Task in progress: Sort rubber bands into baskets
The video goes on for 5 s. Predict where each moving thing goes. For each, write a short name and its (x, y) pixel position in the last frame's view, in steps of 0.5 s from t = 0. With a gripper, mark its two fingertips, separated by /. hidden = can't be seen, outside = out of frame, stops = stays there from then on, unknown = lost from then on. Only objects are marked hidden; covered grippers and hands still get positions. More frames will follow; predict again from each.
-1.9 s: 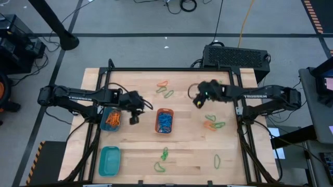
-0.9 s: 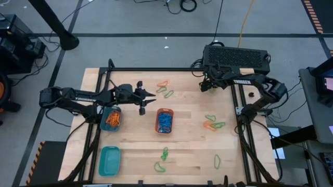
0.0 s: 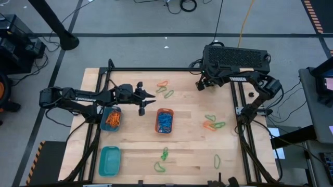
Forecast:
orange rubber band: hidden hidden hidden (166, 112) (165, 112) (164, 112) (164, 111) (163, 110) (156, 107) hidden hidden
robot's left gripper: (155, 97)/(156, 101) (155, 99)/(155, 102) (157, 103)/(156, 107) (162, 108)/(162, 112) (164, 110)/(163, 114) (163, 113)/(162, 117) (163, 112)/(163, 116) (163, 113)/(163, 113) (155, 109)/(155, 109) (121, 112)/(121, 112) (112, 116)/(113, 117)
robot's right gripper: (206, 83)/(206, 83) (187, 89)/(187, 89) (171, 107)/(171, 107) (169, 117)/(169, 117) (169, 117)/(169, 117) (168, 114)/(168, 114) (168, 114)/(168, 114) (168, 114)/(168, 113) (174, 113)/(173, 109) stops

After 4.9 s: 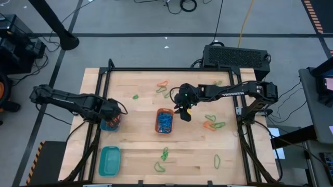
robot's left gripper: (112, 117)/(112, 117) (112, 116)/(114, 117) (112, 117)/(114, 119) (138, 107)/(139, 110) (147, 100)/(148, 102) stops
robot's right gripper: (175, 113)/(175, 109) (175, 112)/(174, 108) (175, 113)/(175, 109) (176, 113)/(176, 110) (188, 113)/(189, 109) (204, 125)/(206, 121) (208, 129)/(208, 125) (208, 129)/(208, 125) (207, 129)/(207, 125) (206, 127)/(206, 123) (205, 125)/(205, 121)

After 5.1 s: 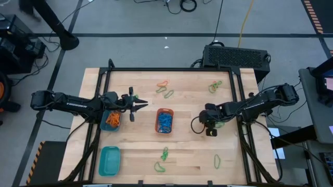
orange rubber band: hidden hidden (176, 124) (175, 124) (174, 123) (175, 123) (173, 124) (169, 125) hidden hidden hidden
robot's left gripper: (148, 102)/(148, 105) (148, 102)/(148, 104) (155, 107)/(155, 113) (177, 115)/(176, 124) (181, 119)/(179, 128) (181, 122)/(181, 125) (180, 124)/(180, 124) (156, 121)/(156, 122) (119, 114)/(119, 114) (113, 117)/(114, 118) (113, 117)/(114, 119)
robot's right gripper: (204, 124)/(204, 122) (197, 124)/(197, 124) (180, 122)/(180, 122) (176, 124)/(176, 124) (176, 122)/(176, 122) (176, 123)/(176, 123) (178, 124)/(177, 121) (184, 125)/(183, 121) (184, 125)/(183, 121) stops

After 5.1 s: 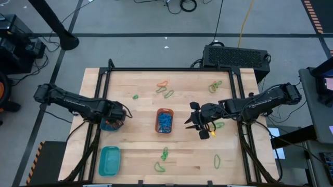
orange rubber band: (209, 124) (209, 124) hidden hidden hidden hidden hidden (181, 124) (176, 123) (171, 123) (170, 123)
robot's left gripper: (112, 117)/(114, 119) (112, 115)/(115, 119) (133, 109)/(135, 115) (149, 98)/(150, 104) (151, 101)/(151, 107) (152, 105)/(151, 110) (152, 109)/(151, 114) (152, 115)/(150, 121) (159, 117)/(158, 123) (170, 123)/(169, 129) (173, 123)/(172, 129)
robot's right gripper: (186, 128)/(185, 124) (186, 128)/(185, 124) (188, 128)/(187, 125) (201, 125)/(202, 122) (204, 126)/(204, 123) (205, 127)/(205, 124) (199, 125)/(199, 125) (185, 123)/(185, 123) (173, 124)/(173, 124) (168, 123)/(168, 123) (167, 122)/(167, 122)

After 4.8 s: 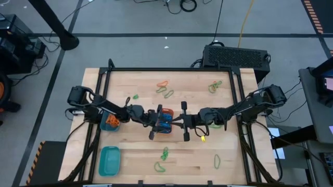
orange rubber band: (170, 123) (170, 123) (171, 124) hidden hidden hidden hidden hidden (114, 118) stops
robot's left gripper: (173, 124)/(171, 129) (173, 126)/(173, 126) (172, 126)/(172, 126) (152, 122)/(152, 122) (116, 120)/(116, 120) (116, 119)/(116, 119) (115, 119)/(117, 120) (115, 119)/(117, 121) (133, 101)/(135, 105) (151, 86)/(153, 89) (158, 81)/(160, 83)
robot's right gripper: (167, 122)/(167, 122) (168, 122)/(168, 122) (169, 125)/(169, 121) (178, 126)/(177, 118) (181, 131)/(180, 123) (181, 131)/(179, 123) (181, 131)/(180, 123) (181, 131)/(180, 123) (181, 131)/(180, 123) (185, 128)/(184, 120) (186, 127)/(186, 120)

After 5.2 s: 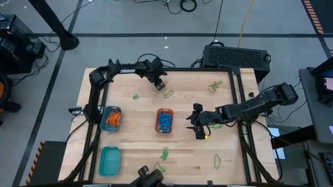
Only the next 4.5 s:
orange rubber band: (163, 84) (163, 84) hidden hidden hidden hidden hidden hidden hidden (112, 122)
robot's left gripper: (158, 82)/(160, 84) (158, 84)/(158, 84) (156, 79)/(156, 79) (141, 83)/(141, 83) (122, 101)/(122, 101) (106, 118)/(106, 118) (103, 122)/(104, 122) (102, 121)/(104, 123) (114, 111)/(116, 113) (142, 105)/(143, 108)
robot's right gripper: (187, 127)/(186, 120) (185, 127)/(185, 120) (185, 127)/(185, 120) (185, 127)/(185, 120) (185, 127)/(185, 120) (185, 127)/(185, 120) (184, 127)/(184, 120) (184, 127)/(184, 120) (189, 111)/(190, 104) (202, 88)/(207, 83)

